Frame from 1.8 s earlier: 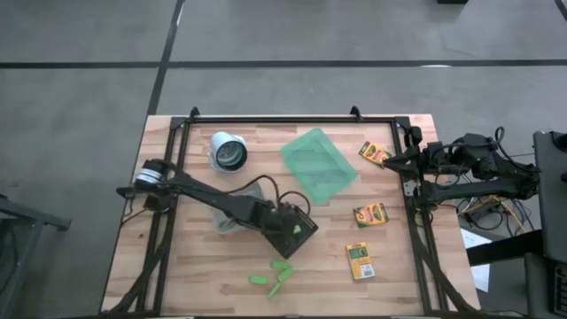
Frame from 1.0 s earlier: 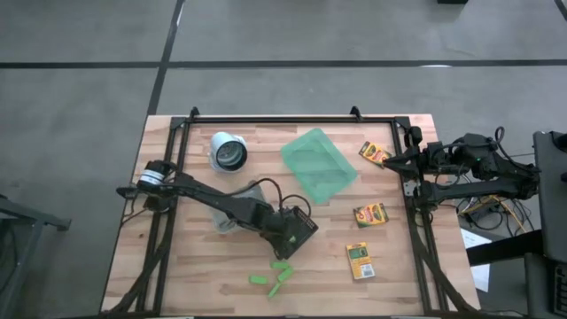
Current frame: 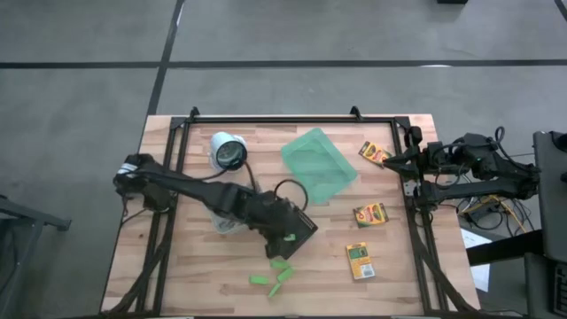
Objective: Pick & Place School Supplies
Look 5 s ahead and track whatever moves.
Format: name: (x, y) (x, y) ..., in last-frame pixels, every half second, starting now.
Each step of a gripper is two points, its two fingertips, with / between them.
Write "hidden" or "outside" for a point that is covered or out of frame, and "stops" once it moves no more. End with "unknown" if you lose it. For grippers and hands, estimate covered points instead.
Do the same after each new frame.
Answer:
robot's left gripper: (286, 229)/(288, 237) (268, 256)/(268, 266) (258, 268)/(257, 277) (251, 274)/(250, 283) (258, 280)/(256, 289) (260, 286)/(258, 295) (262, 286)/(258, 300) (261, 276)/(259, 290) (261, 274)/(259, 288) (258, 271)/(257, 285) (258, 271)/(256, 285)

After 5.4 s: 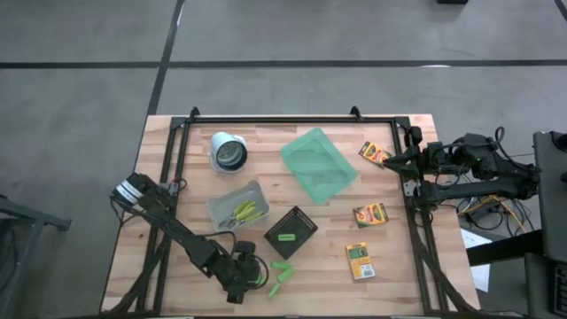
green eraser: (257, 279) (257, 278) (267, 266) (285, 238) (290, 219) (283, 225) hidden hidden (281, 228) stops
robot's left gripper: (257, 272)/(255, 284) (258, 274)/(257, 279) (261, 266)/(261, 273) (288, 225)/(291, 231) (285, 219)/(288, 224) (280, 224)/(283, 228) (282, 224)/(285, 229) (292, 226)/(295, 232) (297, 246)/(297, 256) (280, 263)/(279, 278) (279, 258)/(278, 273)

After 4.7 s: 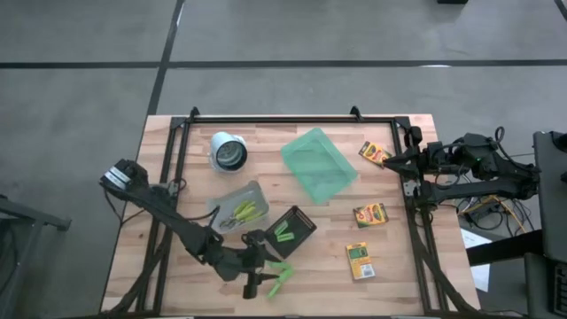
green eraser: (280, 265) (280, 265) (280, 265) (280, 265) (280, 265) (280, 265) (280, 265) (280, 265) (281, 260) (282, 253) (282, 246)
robot's left gripper: (280, 262)/(279, 277) (281, 258)/(280, 272) (281, 259)/(281, 272) (278, 257)/(279, 271) (281, 260)/(282, 273) (280, 258)/(281, 271) (279, 256)/(280, 269) (278, 257)/(278, 268) (278, 260)/(278, 266) (278, 262)/(278, 268) (281, 245)/(283, 251)

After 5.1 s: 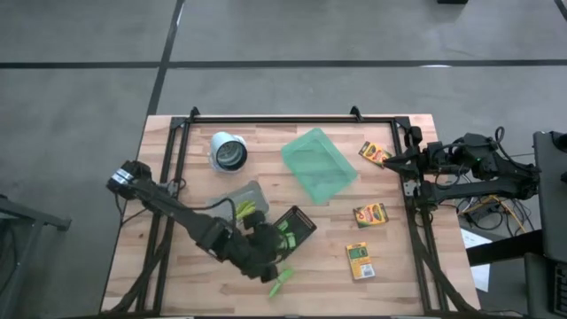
green eraser: (283, 245) (296, 222) (294, 224) (292, 228) hidden hidden (291, 230) stops
robot's left gripper: (284, 239)/(286, 245) (291, 215)/(294, 220) (290, 222)/(293, 227) (288, 227)/(291, 232) (288, 225)/(293, 233) (293, 221)/(299, 230) (290, 232)/(294, 243) (277, 258)/(281, 270) (266, 277)/(273, 286) (273, 288)/(279, 298) (275, 289)/(280, 299)

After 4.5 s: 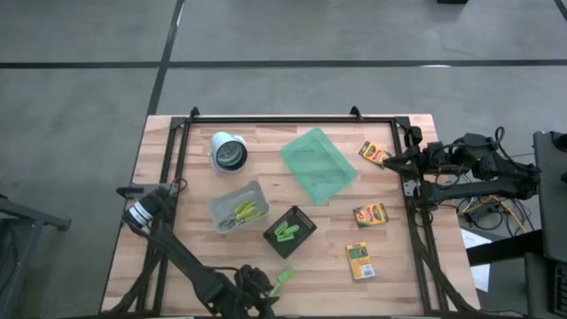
green eraser: (275, 290) (275, 290) (275, 290) (275, 290) (275, 290) (275, 290) (274, 290) (274, 290) (274, 289) (274, 288) (278, 266)
robot's left gripper: (273, 288)/(279, 298) (275, 289)/(280, 299) (275, 289)/(281, 299) (272, 285)/(278, 295) (270, 283)/(276, 293) (270, 283)/(275, 293) (271, 286)/(274, 291) (273, 288)/(274, 291) (274, 291)/(275, 293) (276, 286)/(277, 288) (283, 263)/(284, 265)

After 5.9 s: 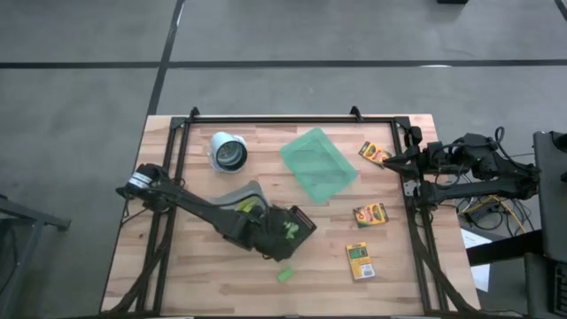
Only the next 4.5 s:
green eraser: (284, 225) (285, 227) (289, 235) (291, 243) stops
robot's left gripper: (286, 226)/(287, 228) (285, 226)/(287, 228) (285, 231)/(288, 233) (285, 229)/(291, 236) (287, 228)/(293, 237) (285, 230)/(291, 238) (274, 248)/(281, 256) (279, 265)/(284, 276) (283, 274)/(287, 285) (286, 271)/(290, 281)

